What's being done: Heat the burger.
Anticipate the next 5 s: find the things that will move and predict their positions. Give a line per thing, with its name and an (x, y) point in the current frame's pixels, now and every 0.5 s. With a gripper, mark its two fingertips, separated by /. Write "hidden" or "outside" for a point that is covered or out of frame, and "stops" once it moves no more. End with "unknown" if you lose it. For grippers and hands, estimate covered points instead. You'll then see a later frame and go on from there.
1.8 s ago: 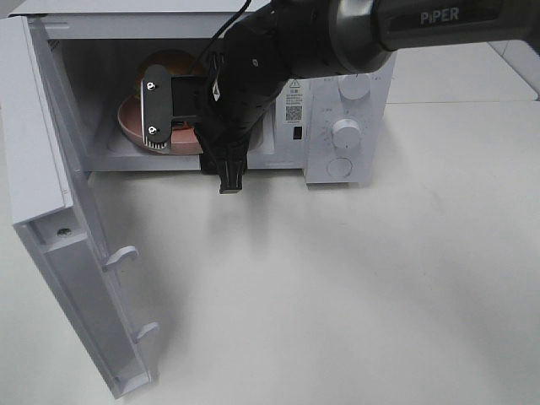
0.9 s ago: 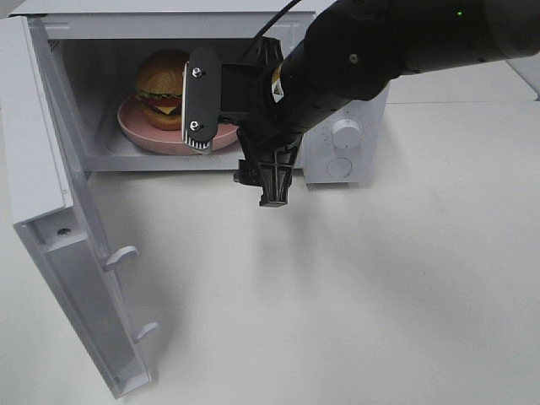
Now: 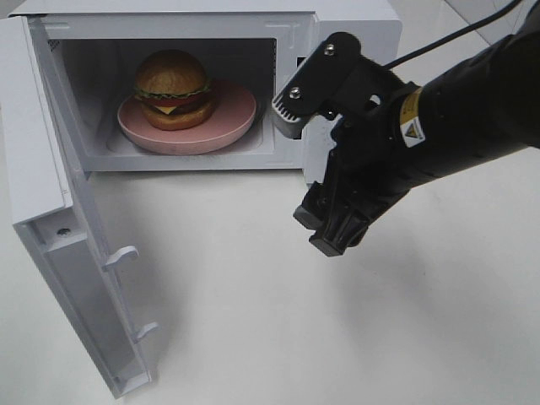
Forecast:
right gripper: (298, 214)/(332, 138) (359, 239)/(423, 143) (420, 264)/(513, 149) outside outside outside outside outside outside outside outside

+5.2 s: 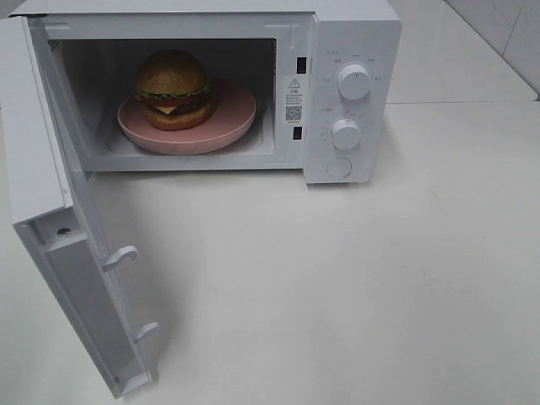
white microwave door: (67, 202) (67, 202) (67, 202) (67, 202) (67, 202) (70, 202) (77, 199) (88, 192) (121, 167) (154, 142) (161, 124)
left gripper: outside outside outside outside outside outside outside (29, 129)/(34, 142) (83, 124)/(87, 137) (138, 120)/(141, 132) (182, 105)/(186, 115)

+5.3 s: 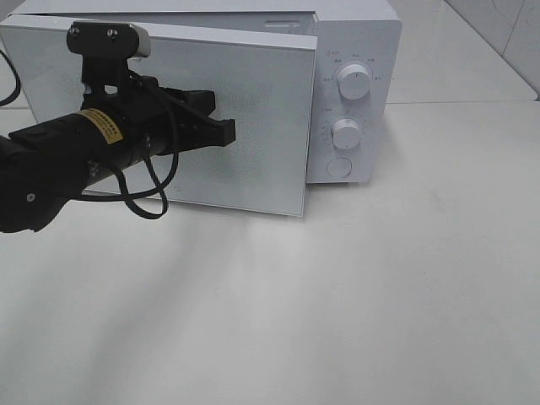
white microwave door: (166, 114) (168, 105) stops
left gripper: (209, 95)/(213, 105) (229, 73)/(234, 83) (259, 70)/(263, 80) (263, 100)/(270, 109) (266, 130)/(277, 139) (237, 169)/(250, 178) (207, 196)/(219, 206) outside outside outside outside

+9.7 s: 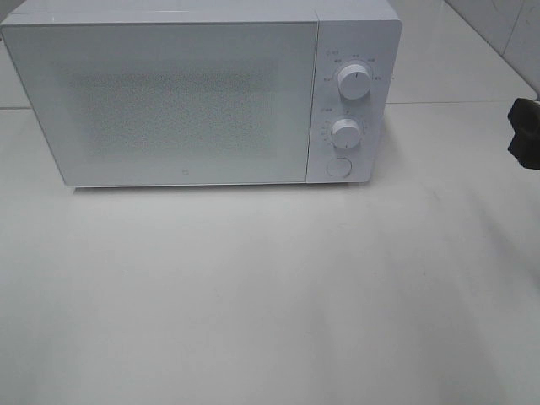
right gripper: (515, 105)/(538, 103) (454, 132)/(531, 130) (422, 150)/(499, 148) (391, 154)/(465, 153) (357, 150)/(423, 150) (330, 141)/(388, 141) (322, 133)/(377, 133) (317, 131)/(371, 131) (319, 132)/(372, 132) (321, 132)/(372, 132) (326, 127)/(368, 128)

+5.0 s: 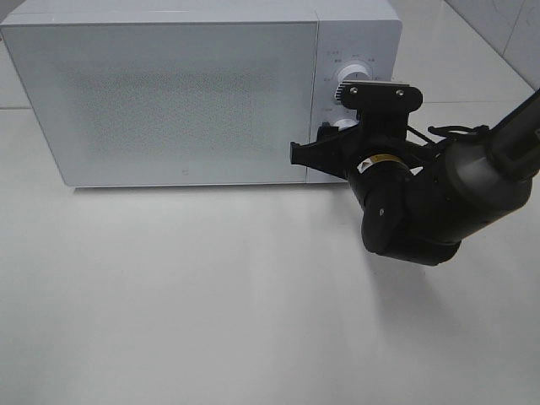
right gripper: (326, 127)/(368, 128) (331, 128)/(360, 129) (335, 124)/(357, 140) (341, 120)/(351, 146) (346, 118)/(343, 147) (347, 118)/(341, 148) (347, 118)/(341, 148) (343, 111)/(337, 151) (339, 103)/(332, 155) (313, 114)/(335, 164) (314, 168)/(328, 137)

